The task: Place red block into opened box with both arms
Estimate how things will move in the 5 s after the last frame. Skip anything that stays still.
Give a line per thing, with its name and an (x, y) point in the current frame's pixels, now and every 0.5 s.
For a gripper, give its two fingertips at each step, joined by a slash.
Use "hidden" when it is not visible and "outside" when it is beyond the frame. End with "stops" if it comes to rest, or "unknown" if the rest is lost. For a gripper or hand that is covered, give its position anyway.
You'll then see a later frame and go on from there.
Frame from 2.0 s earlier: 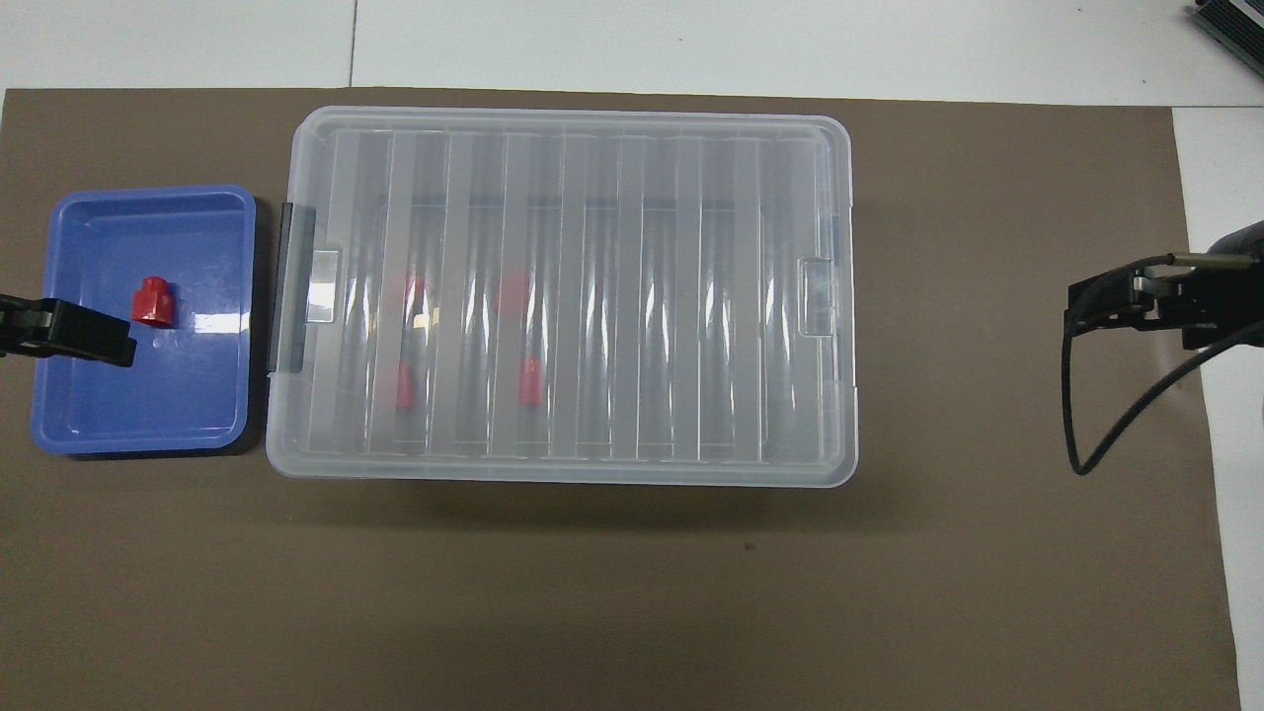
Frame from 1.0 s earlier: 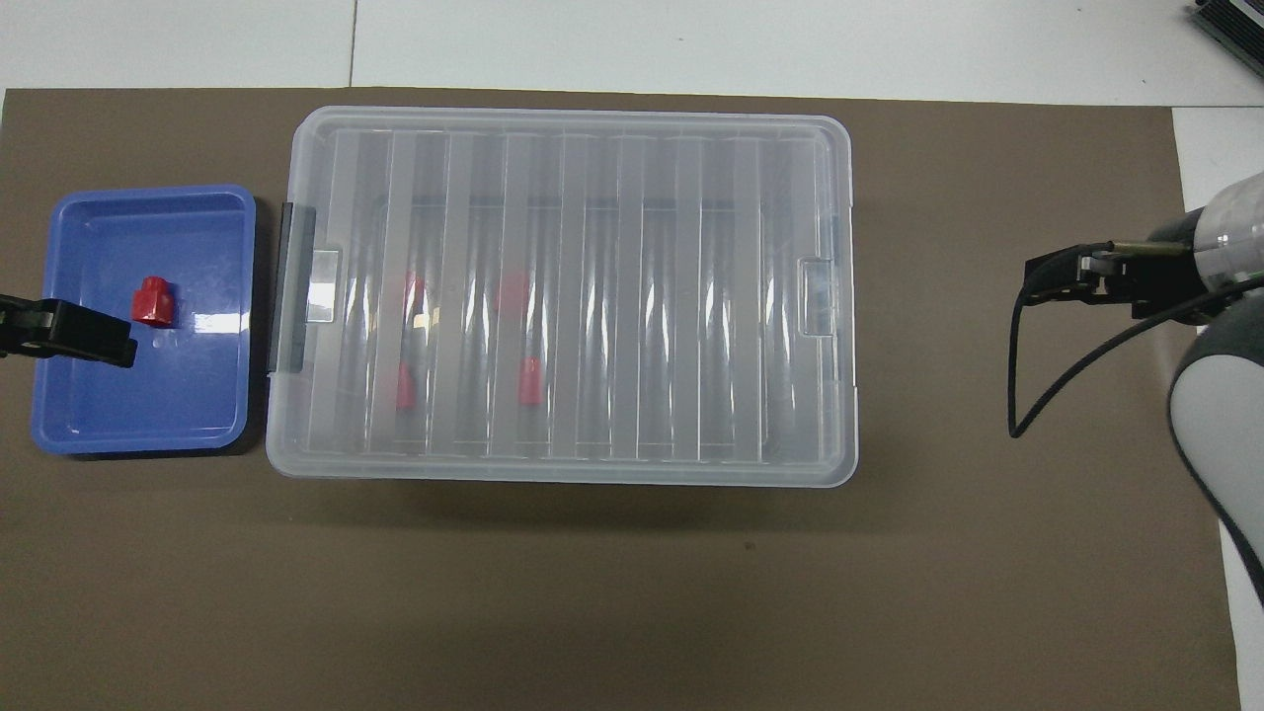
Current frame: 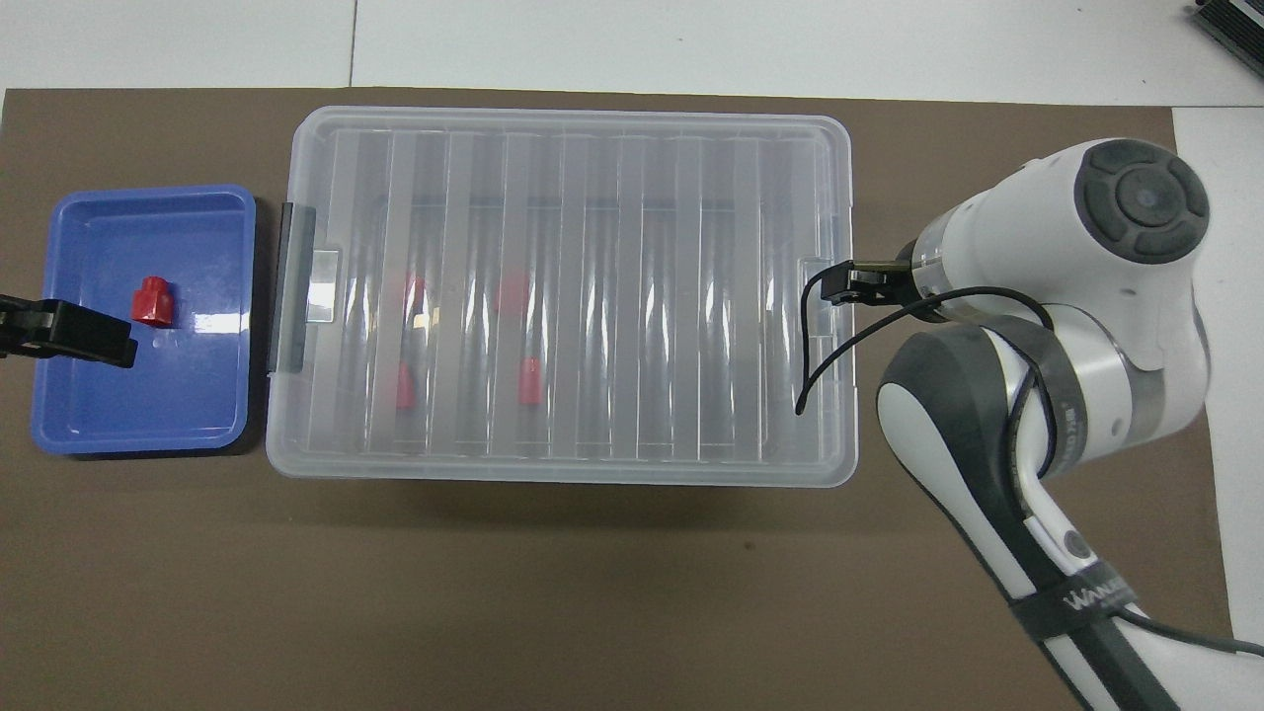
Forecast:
clear ribbed plastic lid: (567, 296) (567, 296) (598, 296) (665, 297) (732, 298) (777, 300) (783, 300) stops
robot's left gripper: (120, 350)/(2, 343) (120, 350)/(1, 343) (120, 352)/(2, 344) (121, 354)/(3, 346) (107, 323)/outside (164, 290)/(77, 296) (157, 319)/(82, 317) (181, 316)/(111, 310) (184, 312)/(114, 305) (187, 309)/(123, 303) (179, 306)/(139, 302)
robot's right gripper: (925, 301)/(843, 294) (916, 305)/(836, 298) (939, 298)/(860, 301) (1010, 282)/(933, 301) (1062, 272)/(992, 309) (1094, 267)/(1034, 317) (1094, 264)/(1038, 319) (1100, 264)/(1044, 320) (1138, 301)/(1066, 347) (1108, 324)/(1019, 334) (1100, 310)/(1004, 295)

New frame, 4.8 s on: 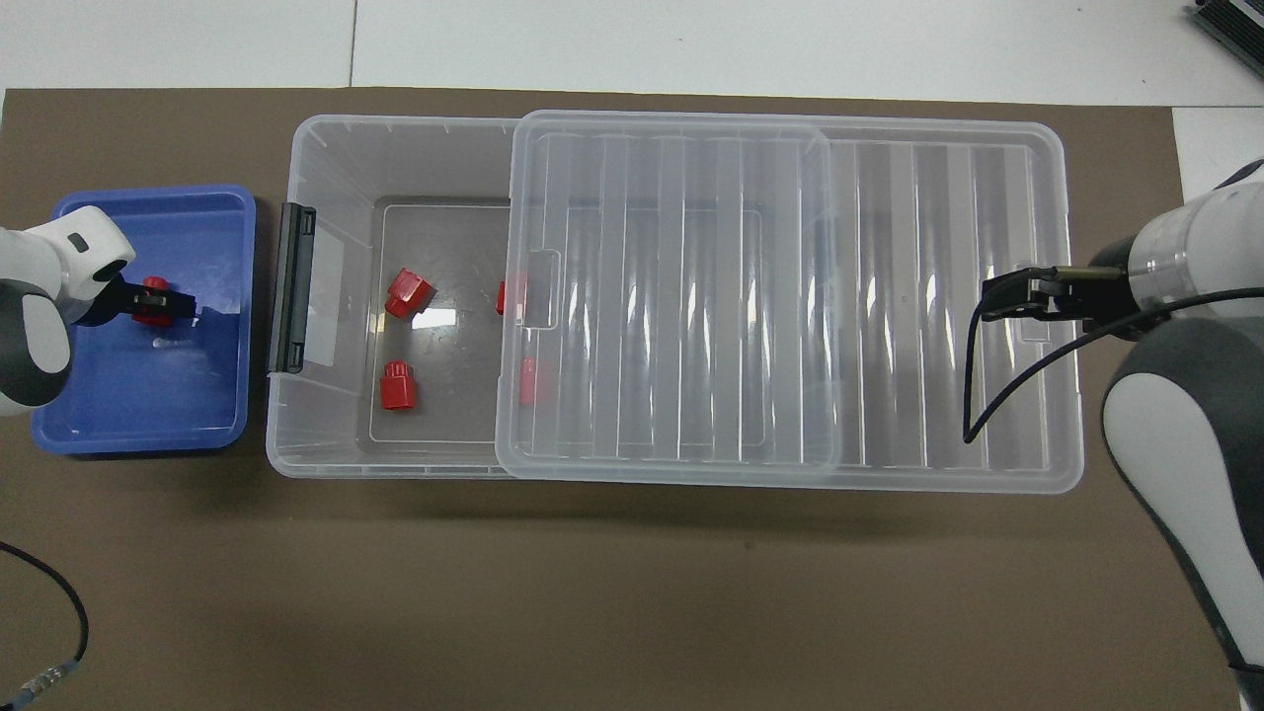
red block: (154, 302) (164, 302) (180, 287) (252, 278) (380, 290) (425, 316) (433, 332) (451, 344) (456, 350) (456, 350) hidden
robot's left gripper: (185, 307)/(127, 301) (173, 306)/(148, 304) (150, 274)/(122, 277) (284, 273)/(252, 286) (431, 276)/(403, 292) (428, 300)/(402, 312) (442, 327)/(418, 337) (461, 340)/(438, 349) stops
robot's right gripper: (1083, 320)/(990, 310) (1151, 301)/(1046, 280) (1162, 319)/(1053, 297) (1158, 325)/(1050, 303) (1163, 325)/(1055, 302) (1166, 325)/(1058, 302) (1165, 326)/(1057, 303) (1164, 326)/(1057, 304) (1164, 327)/(1056, 304) (1162, 327)/(1055, 305) (1170, 322)/(1063, 298)

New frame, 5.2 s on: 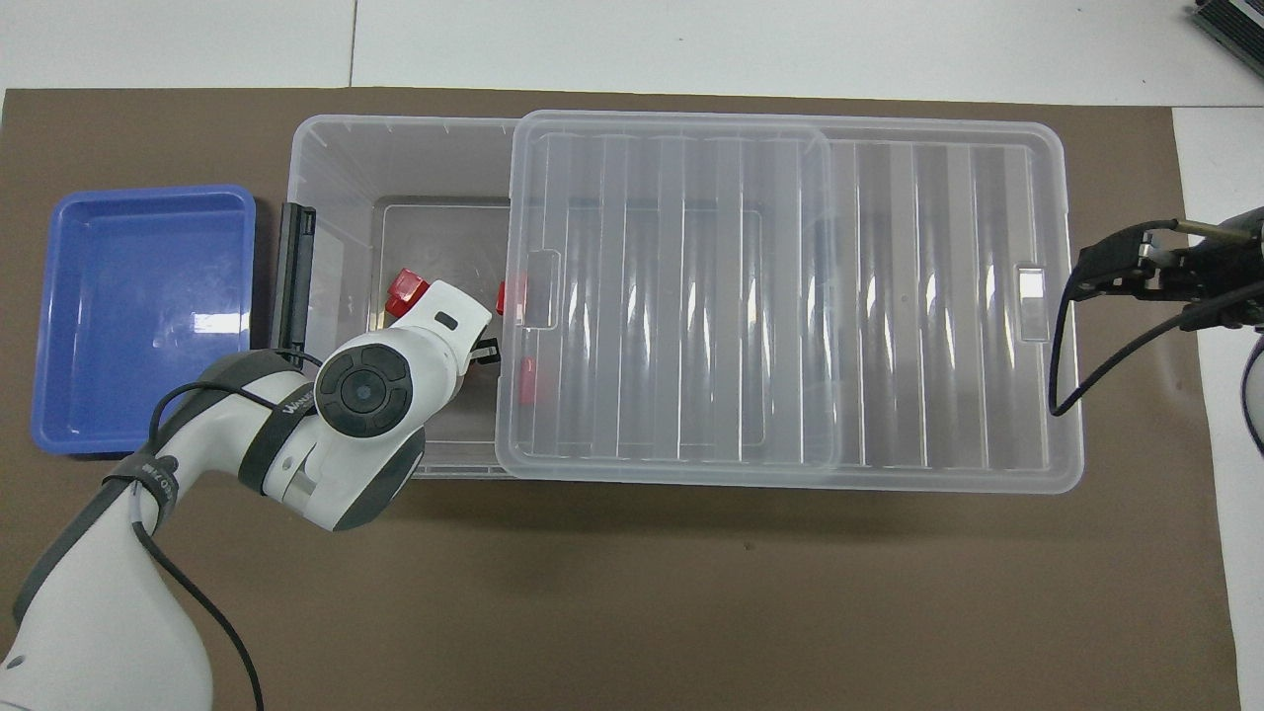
clear ribbed plastic lid: (788, 300) (788, 300) (788, 300) (788, 300) (788, 300) (769, 300) (703, 298) (639, 296) (598, 296) (583, 296) (577, 296)
robot's left gripper: (465, 348)/(440, 353) (470, 351)/(430, 359) (464, 347)/(425, 357) (431, 306)/(386, 320) (265, 269)/(193, 277) (107, 277)/outside (145, 291)/(27, 280) (129, 283)/(8, 274) stops
robot's right gripper: (1184, 317)/(1080, 289) (1181, 306)/(1104, 285) (1143, 291)/(1130, 287) (1115, 288)/(1114, 288) (1100, 290)/(1100, 290) (1064, 288)/(1063, 288) (990, 289)/(989, 289) (933, 295)/(932, 295) (893, 301)/(892, 301) (878, 304)/(878, 305) (873, 306)/(872, 306)

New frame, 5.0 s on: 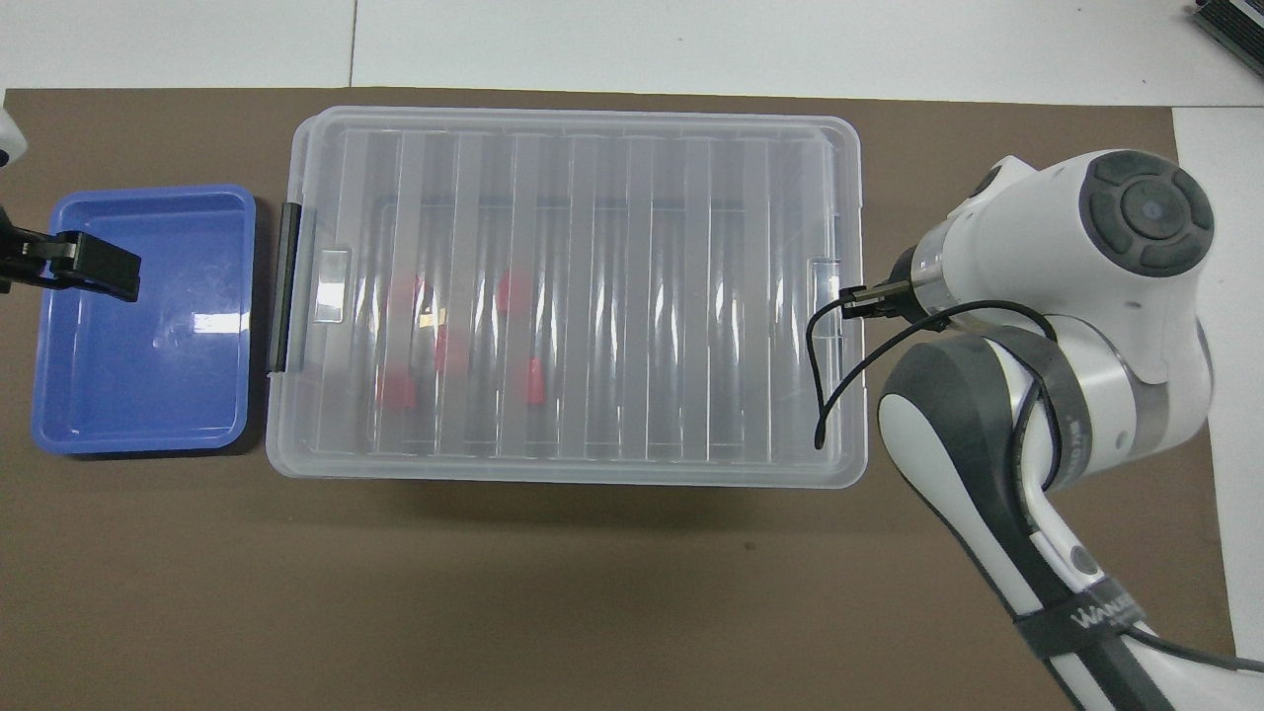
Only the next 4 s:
robot's right gripper: (873, 306)/(872, 306) (872, 306)/(871, 306) (912, 319)/(911, 319) (1042, 326)/(998, 323) (1182, 322)/(1080, 305) (1229, 327)/(1117, 310) (1196, 344)/(1087, 331) stops

